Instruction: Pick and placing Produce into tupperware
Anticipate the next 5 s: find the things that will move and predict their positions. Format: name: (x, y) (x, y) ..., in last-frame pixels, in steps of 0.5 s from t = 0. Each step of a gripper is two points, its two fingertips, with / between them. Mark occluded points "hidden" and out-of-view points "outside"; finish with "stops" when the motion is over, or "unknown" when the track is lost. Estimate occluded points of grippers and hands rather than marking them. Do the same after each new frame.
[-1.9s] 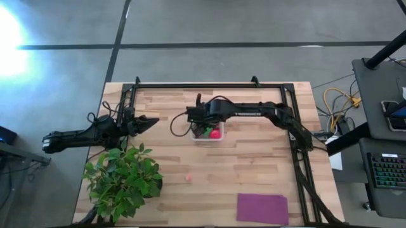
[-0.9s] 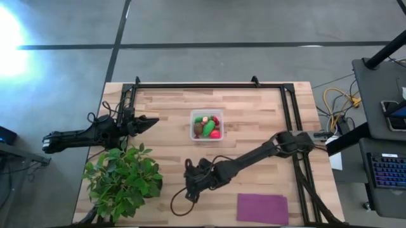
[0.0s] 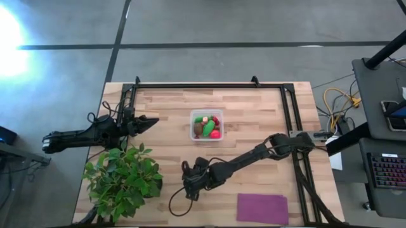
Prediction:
right gripper: (192, 173)/(186, 183) (192, 173)/(185, 182) (191, 174)/(186, 182) (190, 176)/(187, 181) (191, 175)/(188, 180) (204, 155)/(200, 159) (208, 131)/(206, 135) (205, 121)/(204, 125) (203, 119)/(200, 126) (200, 118)/(195, 129) (194, 125)/(188, 136)

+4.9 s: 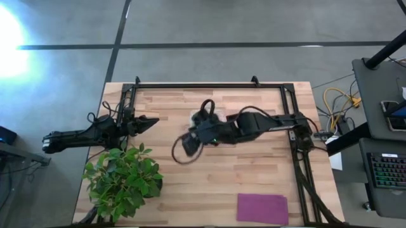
right gripper: (195, 124)/(190, 136) (191, 125)/(184, 135) (194, 124)/(188, 135) (177, 147)/(177, 158) (217, 130)/(219, 140) (254, 115)/(258, 125) (272, 116)/(279, 126) (270, 124)/(276, 134) (263, 127)/(266, 137) (261, 126)/(261, 135) (261, 127)/(261, 135)

